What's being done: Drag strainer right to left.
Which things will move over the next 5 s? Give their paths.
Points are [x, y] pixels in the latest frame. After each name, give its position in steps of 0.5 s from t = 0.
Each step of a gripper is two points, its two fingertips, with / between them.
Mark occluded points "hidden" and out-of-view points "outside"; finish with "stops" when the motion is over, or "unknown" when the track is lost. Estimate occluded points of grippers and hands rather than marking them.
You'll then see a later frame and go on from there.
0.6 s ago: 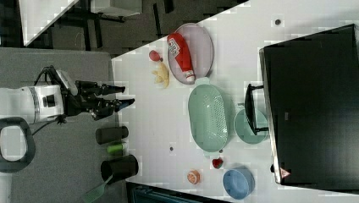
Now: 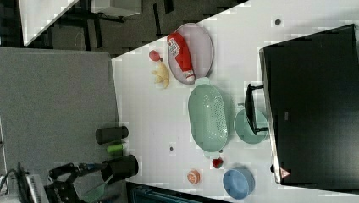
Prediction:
green oval strainer: [208, 118] [208, 118] [208, 118] [208, 118] [208, 119] [204, 120] [197, 120] [186, 123] [175, 122] [165, 120] [158, 121]
black robot gripper: [107, 165]/[118, 196] [143, 142]/[153, 170] [179, 119]/[187, 143] [201, 111]/[206, 134] [213, 114]/[215, 136] [207, 112]/[209, 133] [196, 111]/[199, 132] [184, 114]/[187, 134] [173, 112]/[176, 132] [161, 110]/[165, 131] [155, 111]/[158, 131]

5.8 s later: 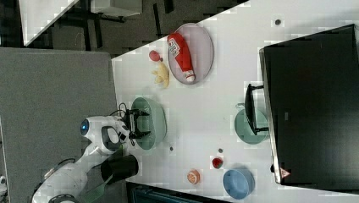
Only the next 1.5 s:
black robot gripper: [150, 114]/[151, 132] [125, 99]/[132, 118] [99, 83]/[113, 103] [85, 74]/[102, 95]

